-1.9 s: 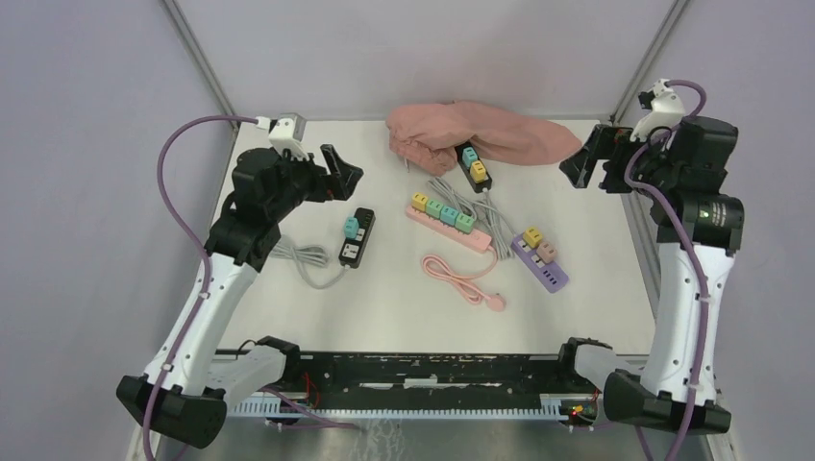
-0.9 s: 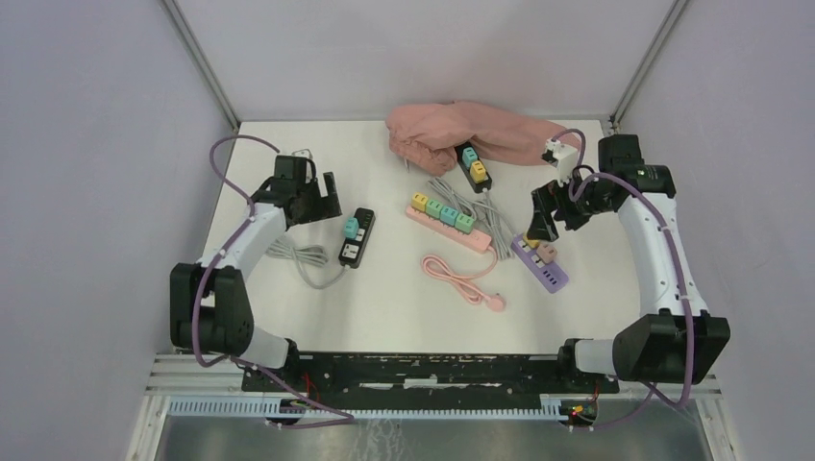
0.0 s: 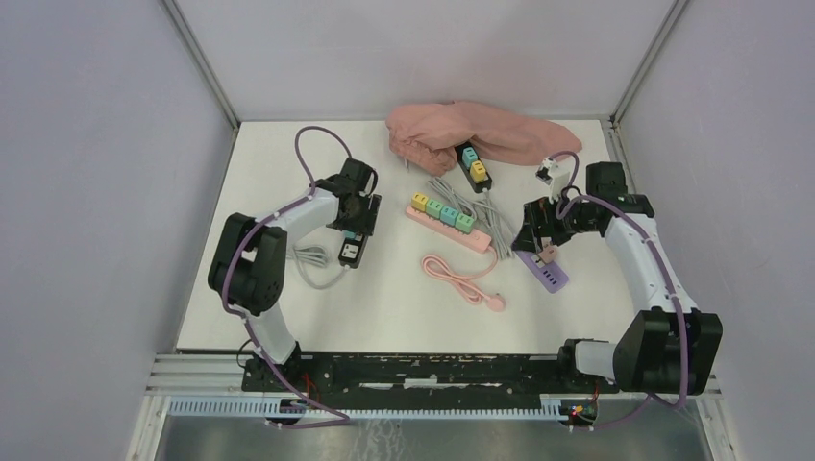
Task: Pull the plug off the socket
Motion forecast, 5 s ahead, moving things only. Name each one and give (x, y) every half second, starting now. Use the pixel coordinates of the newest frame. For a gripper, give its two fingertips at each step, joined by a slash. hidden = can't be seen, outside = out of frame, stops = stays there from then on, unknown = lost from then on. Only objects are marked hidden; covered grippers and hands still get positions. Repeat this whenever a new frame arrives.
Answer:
black power strip with white sockets: (357, 237) (365, 242) (393, 273) (397, 276) stops
teal plug: (352, 227) (362, 233) hidden (396, 267) (396, 267) (396, 266) (396, 266) (396, 266) hidden hidden hidden
grey cable of black strip: (303, 259) (309, 262) (323, 292) stops
robot's left gripper: (343, 229)/(367, 234) (359, 235)/(376, 240) (383, 263)/(400, 266) (388, 267)/(408, 269) (381, 246)/(412, 250) (363, 261)/(393, 274) (370, 264)/(399, 277) (372, 263)/(402, 272) (383, 258)/(414, 270) (393, 263)/(411, 271) (398, 267)/(404, 270)
robot's right gripper: (513, 246)/(537, 234) (508, 256)/(529, 243) (507, 259)/(525, 241) (508, 261)/(525, 241) (511, 265)/(526, 244) (518, 277)/(530, 251) (522, 275)/(536, 249) (523, 275)/(537, 249) (524, 275)/(538, 249) (520, 274)/(534, 248) (516, 274)/(528, 248)

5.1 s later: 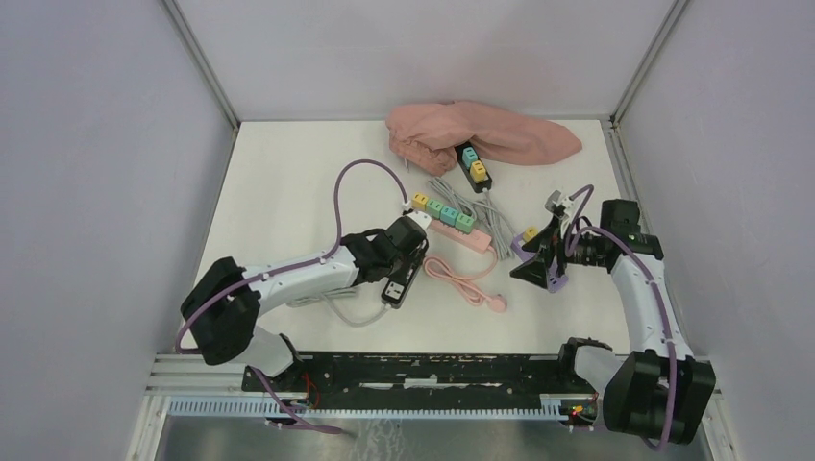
black power strip with white sockets: (404, 276) (427, 265) (447, 251) (452, 233) (471, 231) (483, 228) (487, 228) (495, 225) stops
teal plug: hidden hidden (437, 245) (439, 231) (456, 227) (467, 224) (466, 223) (446, 217) (394, 209) (369, 191) (344, 174)
grey cable of black strip: (326, 297) (343, 306) (365, 313) (387, 313) (404, 313) (415, 312) (421, 312) (430, 311) (438, 311) stops
robot's left gripper: (397, 266)/(405, 269) (411, 259)/(418, 263) (436, 248)/(445, 249) (435, 235)/(443, 234) (459, 236)/(467, 235) (465, 231)/(473, 230) (466, 231)/(473, 229) (460, 219)/(468, 217) (375, 217)/(382, 215) (339, 193)/(343, 188) (332, 171)/(336, 154)
robot's right gripper: (510, 272)/(522, 248) (482, 248)/(494, 242) (473, 240)/(487, 238) (471, 247)/(484, 241) (467, 250)/(479, 245) (469, 251)/(475, 250) (472, 251)/(478, 250) (482, 249)/(488, 248) (485, 252)/(488, 248) stops

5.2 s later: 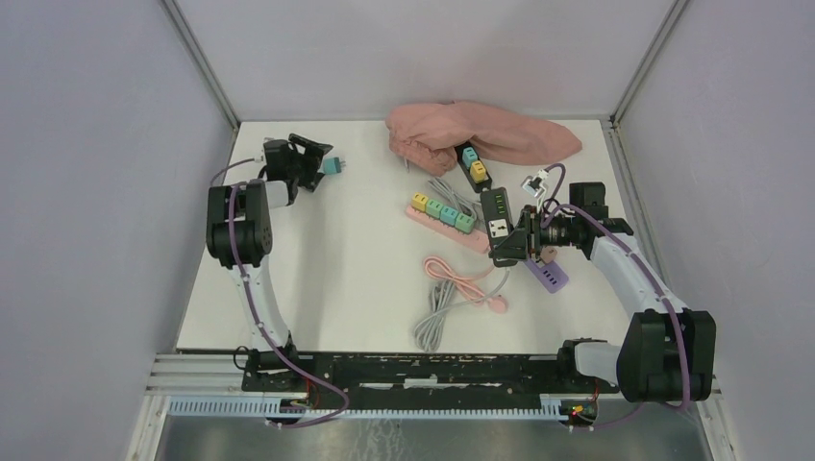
black power strip with white sockets: (499, 227) (499, 228) (500, 229) (500, 231) (500, 232) (500, 232) (500, 234) (448, 223) (387, 183) (328, 135) (292, 110)
grey cable of black strip: (441, 312) (441, 312) (441, 312) (441, 312) (441, 312) (441, 312) (441, 312) (416, 314) (388, 276) (362, 225) (345, 188)
robot's left gripper: (322, 173)/(330, 148) (315, 204)/(328, 178) (385, 206)/(400, 213) (437, 223)/(462, 228) (459, 224)/(496, 221) (475, 218)/(513, 213) (490, 218)/(512, 215) (447, 213)/(467, 211) (336, 176)/(356, 170) (274, 135)/(286, 119) (276, 103)/(282, 84)
robot's right gripper: (490, 252)/(493, 249) (491, 254)/(494, 250) (491, 257)/(494, 253) (491, 258)/(494, 253) (491, 258)/(494, 253) (491, 258)/(494, 253) (492, 259)/(494, 254) (494, 266)/(498, 248) (496, 273)/(500, 252) stops

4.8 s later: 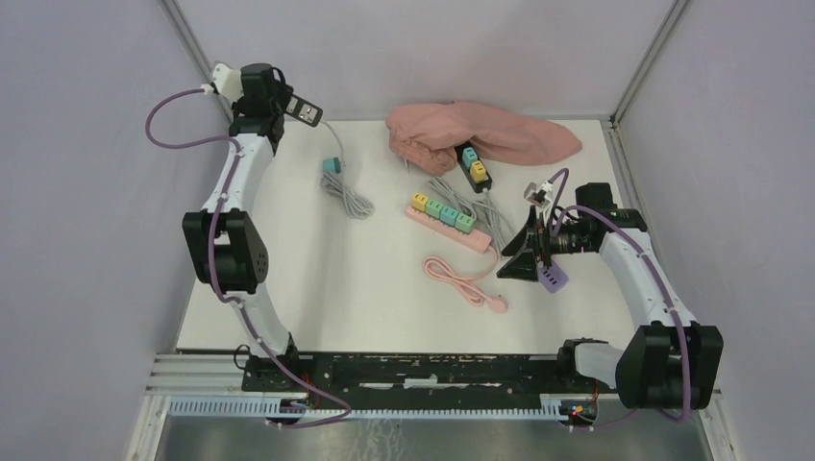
black power strip with white sockets: (288, 103) (300, 123) (302, 144) stops
purple power strip: (539, 262) (539, 262) (539, 262) (539, 262) (539, 262) (539, 262) (539, 262) (539, 262) (539, 262) (541, 258) (542, 235)
yellow plug: hidden hidden hidden hidden hidden hidden (532, 237) hidden hidden hidden (537, 195)
robot's left gripper: (273, 104)/(280, 86) (288, 129)/(291, 111) (290, 151)/(292, 134) (289, 171)/(290, 143) (295, 203)/(297, 171) (334, 224)/(348, 198) (368, 188)/(382, 188) (361, 216)/(384, 226) (353, 218)/(378, 229) stops
robot's right gripper: (497, 272)/(502, 252) (498, 272)/(503, 252) (498, 272)/(503, 252) (498, 272)/(504, 252) (500, 274)/(506, 250) (504, 273)/(513, 247) (526, 255)/(553, 234) (527, 262)/(554, 243) (529, 266)/(548, 253) (531, 267)/(546, 258) (535, 238)/(552, 229)

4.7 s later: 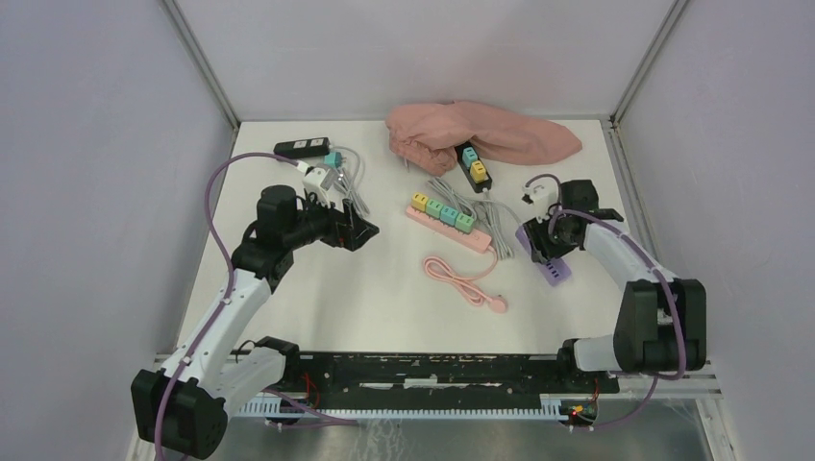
purple power strip: (542, 255) (542, 216) (535, 179) (513, 173) (481, 202) (460, 279) (478, 317) (475, 319) stops
pink plug: hidden hidden hidden hidden (483, 176) (454, 259) (469, 300) hidden (476, 313) stops
yellow plug: hidden (534, 186) (518, 145) (494, 138) (458, 172) (432, 261) (448, 304) (448, 307) (452, 312) stops
grey cable of purple strip: (463, 200) (470, 197) (482, 198) (452, 195) (413, 230) (379, 295) (378, 299) stops
robot's left gripper: (351, 219)/(377, 229) (348, 218)/(375, 228) (345, 218)/(373, 226) (344, 218)/(372, 226) (316, 207)/(349, 211) (310, 207)/(344, 210) (329, 209)/(360, 216) (341, 210)/(368, 220) (355, 211)/(377, 226) (413, 230)/(422, 256) (431, 270)/(442, 305)
robot's right gripper: (535, 258)/(551, 249) (534, 216)/(551, 205) (523, 180)/(540, 167) (509, 167)/(524, 154) (470, 184)/(477, 170) (451, 288)/(453, 273) (473, 322)/(472, 304) (472, 328)/(470, 308) (475, 331)/(472, 302) (490, 312)/(486, 276) (495, 321)/(488, 283)

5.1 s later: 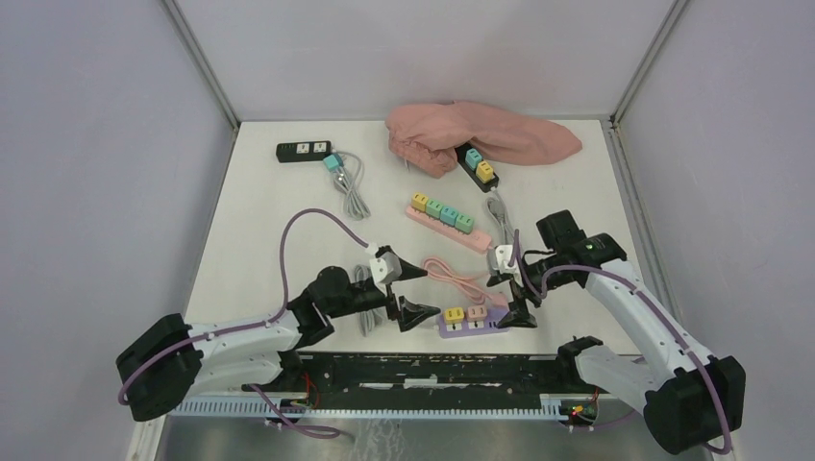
pink plug: (476, 313) (476, 313) (476, 313) (476, 313) (476, 312) (477, 311) (478, 307) (480, 307) (484, 307) (487, 291) (489, 275)
robot's left gripper: (428, 273)/(440, 308) (443, 297)/(447, 328) (453, 304)/(456, 327) (454, 310)/(456, 325) (456, 310)/(458, 321) (457, 309)/(459, 324) (458, 310)/(459, 320) (460, 309)/(462, 319) (465, 310)/(467, 320) (465, 309)/(467, 320) (447, 272)/(462, 307)
robot's right gripper: (496, 325)/(487, 285) (495, 319)/(488, 285) (483, 321)/(475, 293) (478, 320)/(472, 303) (476, 318)/(472, 306) (476, 318)/(472, 307) (479, 313)/(476, 302) (478, 312)/(476, 301) (482, 316)/(479, 305) (487, 312)/(484, 301) (489, 280)/(490, 271)

